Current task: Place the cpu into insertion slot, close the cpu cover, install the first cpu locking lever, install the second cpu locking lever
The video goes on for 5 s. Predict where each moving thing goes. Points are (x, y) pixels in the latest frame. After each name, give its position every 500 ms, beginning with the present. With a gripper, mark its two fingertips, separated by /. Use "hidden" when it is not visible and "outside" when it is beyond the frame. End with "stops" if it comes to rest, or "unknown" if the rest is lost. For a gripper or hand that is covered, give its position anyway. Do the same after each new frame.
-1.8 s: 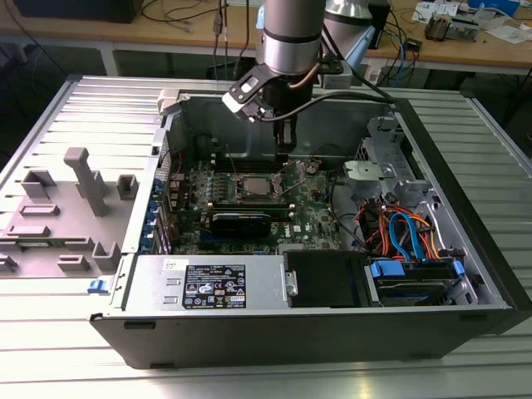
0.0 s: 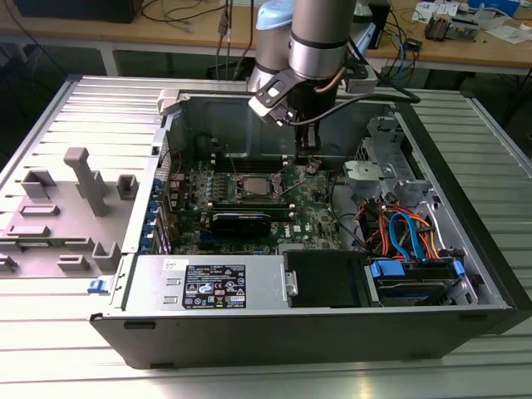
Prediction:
metal cpu cover frame: (289, 178) (287, 177) (285, 176) (283, 175) (280, 174) (276, 174) (263, 181) (258, 185) stops
gripper: (302, 164)/(301, 163) (307, 165)/(307, 165) (318, 168)/(318, 168) (297, 170)/(297, 170) (293, 169)/(292, 169) (287, 169)/(287, 169) (280, 169)/(280, 169) (276, 170)/(276, 170) (266, 172)/(266, 172) (257, 175)/(257, 175) (253, 177)/(253, 177)

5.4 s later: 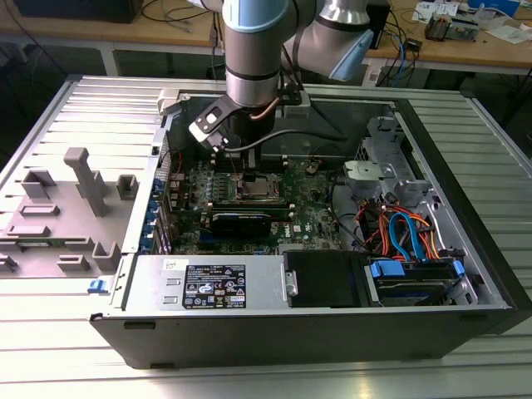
gripper: (249, 181)/(249, 180) (247, 182)/(247, 182) (247, 185)/(247, 185) (247, 183)/(247, 183) (253, 183)/(253, 183) (259, 183)/(259, 183) (259, 183)/(259, 183) (259, 183)/(259, 183) (260, 182)/(260, 182) (260, 175)/(260, 175) (261, 169)/(261, 169)

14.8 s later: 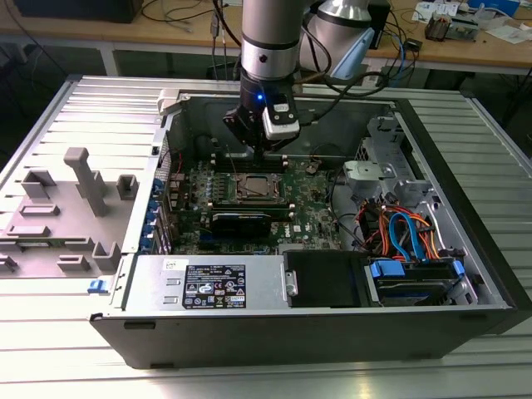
gripper: (259, 163)/(259, 163) (258, 163)/(258, 163) (255, 163)/(254, 163) (252, 163)/(251, 163) (243, 163)/(243, 163) (237, 163)/(237, 163) (230, 163)/(230, 163) (223, 163)/(222, 163) stops

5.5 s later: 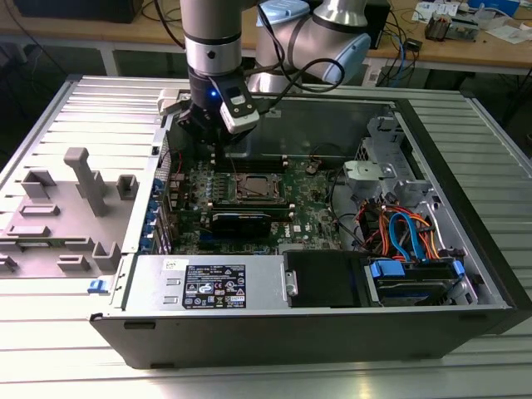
thin metal locking lever: (232, 162) (232, 162) (232, 162) (232, 162) (232, 162) (233, 162) (234, 161) (236, 161) (238, 161) (245, 164) (251, 167)
gripper: (220, 159)/(220, 159) (221, 158)/(220, 158) (221, 157)/(220, 157) (221, 156)/(220, 156) (221, 154)/(220, 154) (223, 154)/(222, 154) (226, 154)/(226, 154) (229, 154)/(229, 154) (234, 154)/(233, 154) (238, 154)/(238, 154) (243, 155)/(243, 155)

